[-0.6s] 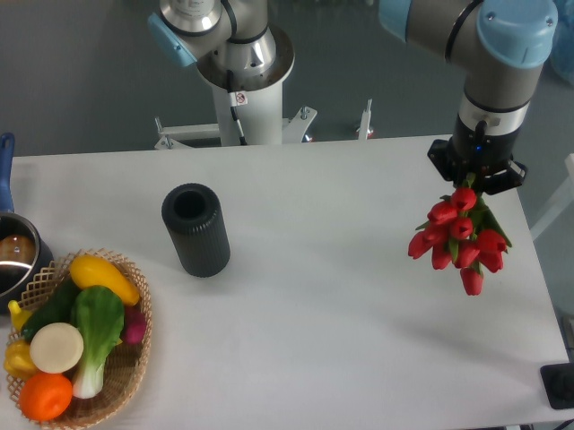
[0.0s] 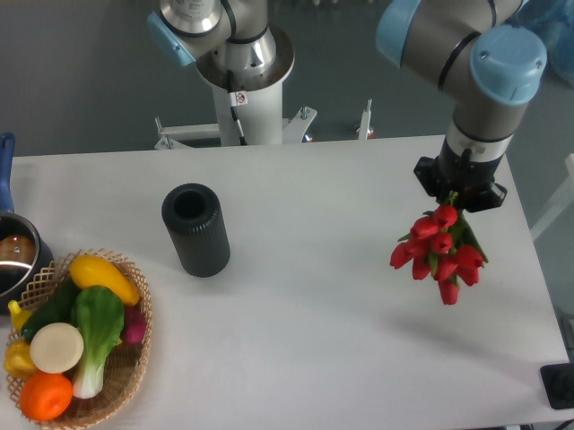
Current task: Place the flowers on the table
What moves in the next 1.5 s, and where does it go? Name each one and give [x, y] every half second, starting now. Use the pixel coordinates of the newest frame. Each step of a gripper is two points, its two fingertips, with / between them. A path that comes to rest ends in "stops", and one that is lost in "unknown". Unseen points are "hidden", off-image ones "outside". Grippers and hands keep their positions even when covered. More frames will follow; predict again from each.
red tulip bouquet: [443, 243] [400, 268] [374, 292] [365, 304]
gripper: [452, 209]/[451, 208] [403, 242]/[401, 241] [401, 265]/[385, 258] [421, 290]/[371, 269]

